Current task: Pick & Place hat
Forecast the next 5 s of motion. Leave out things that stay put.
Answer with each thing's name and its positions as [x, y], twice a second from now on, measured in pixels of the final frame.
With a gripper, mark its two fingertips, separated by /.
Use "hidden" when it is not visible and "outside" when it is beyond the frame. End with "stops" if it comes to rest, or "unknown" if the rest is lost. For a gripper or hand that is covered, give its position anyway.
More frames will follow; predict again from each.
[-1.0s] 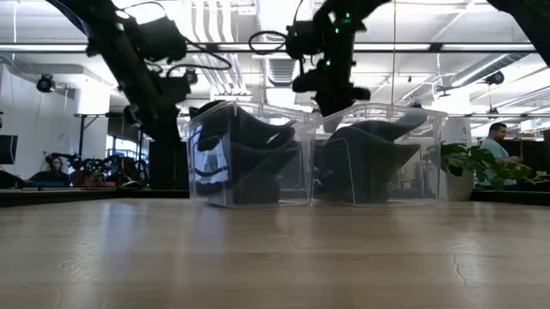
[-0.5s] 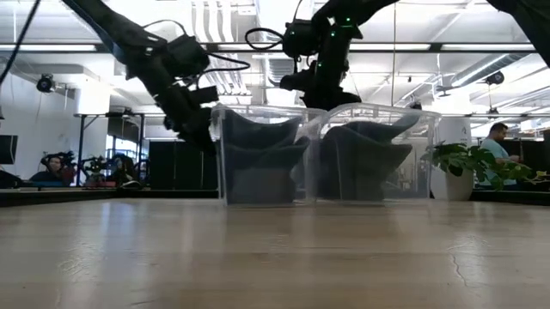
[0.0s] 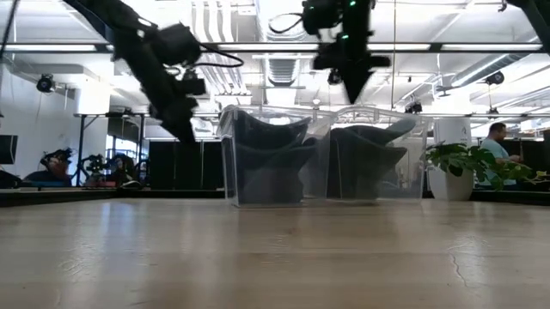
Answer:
clear plastic bin holding dark blue hats: [274, 156] [270, 156] [255, 156] [248, 157] [247, 157] [240, 157] [231, 158] stops
clear plastic bin holding grey hats: [372, 154] [369, 154] [358, 154] [351, 154] [350, 154] [342, 155] [332, 156] stops
robot's left gripper: [195, 147]/[199, 149] [191, 141]/[198, 135] [193, 167]/[200, 164] [177, 161]/[182, 160] [158, 149]/[164, 140] [202, 142]/[210, 132] [195, 145]/[203, 138] [190, 148]/[198, 143] [204, 139]/[211, 131] [197, 103]/[201, 88] [183, 48]/[182, 27]
robot's right gripper: [344, 109]/[346, 109] [412, 131]/[415, 130] [407, 156]/[409, 155] [401, 148]/[403, 148] [436, 119]/[438, 119] [412, 137]/[415, 138] [378, 132]/[380, 132] [379, 122]/[382, 122] [361, 120]/[363, 121] [382, 76]/[383, 78] [380, 0]/[381, 4]

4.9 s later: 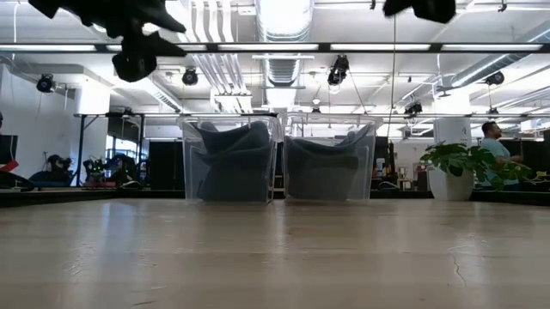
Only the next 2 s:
robot's left gripper: [186, 58]/[187, 38] [177, 47]/[173, 23] [161, 4]/outside outside [145, 75]/[137, 55]
robot's right gripper: [386, 19]/[387, 22] outside outside outside [459, 14]/[456, 18]

